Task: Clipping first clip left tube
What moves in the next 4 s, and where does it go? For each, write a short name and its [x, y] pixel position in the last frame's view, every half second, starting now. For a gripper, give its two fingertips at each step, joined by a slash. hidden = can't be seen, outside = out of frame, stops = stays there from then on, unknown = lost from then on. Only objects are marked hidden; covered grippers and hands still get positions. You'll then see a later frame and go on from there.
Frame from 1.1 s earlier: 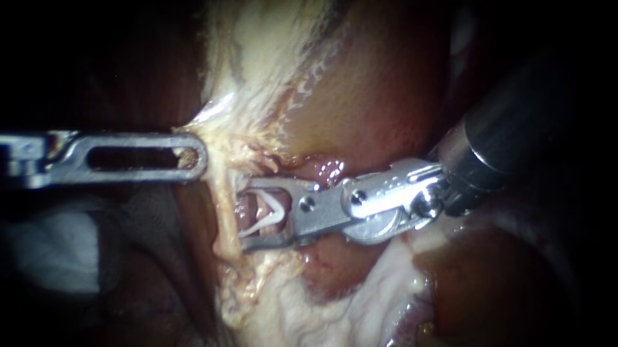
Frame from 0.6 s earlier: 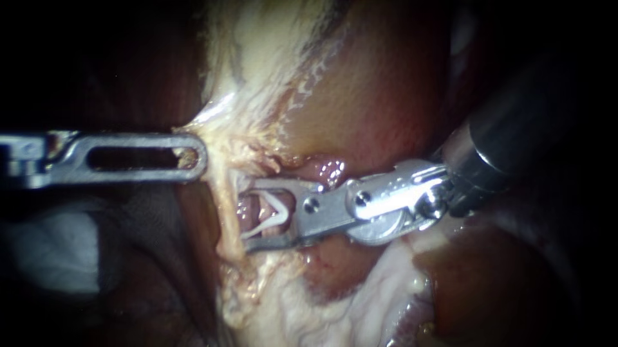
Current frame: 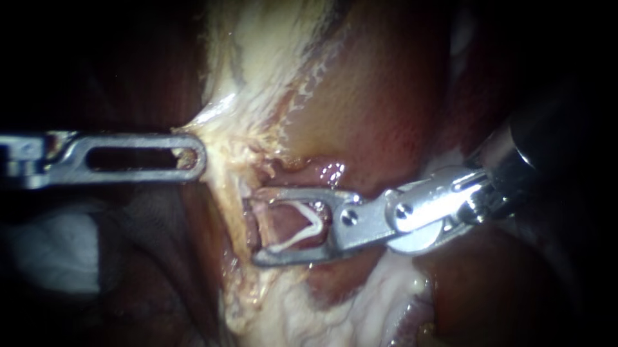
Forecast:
white surgical clip: [291, 225] [312, 230] [306, 259] [282, 263] [277, 253] [270, 267] [255, 279] [236, 285] [226, 284]
right gripper: [248, 195]/[254, 258] [275, 197]/[272, 265] [266, 224]/[263, 296] [246, 233]/[242, 299] [244, 225]/[238, 288] [235, 238]/[234, 303] [216, 256]/[221, 316] [196, 265]/[203, 322] [189, 275]/[193, 306]

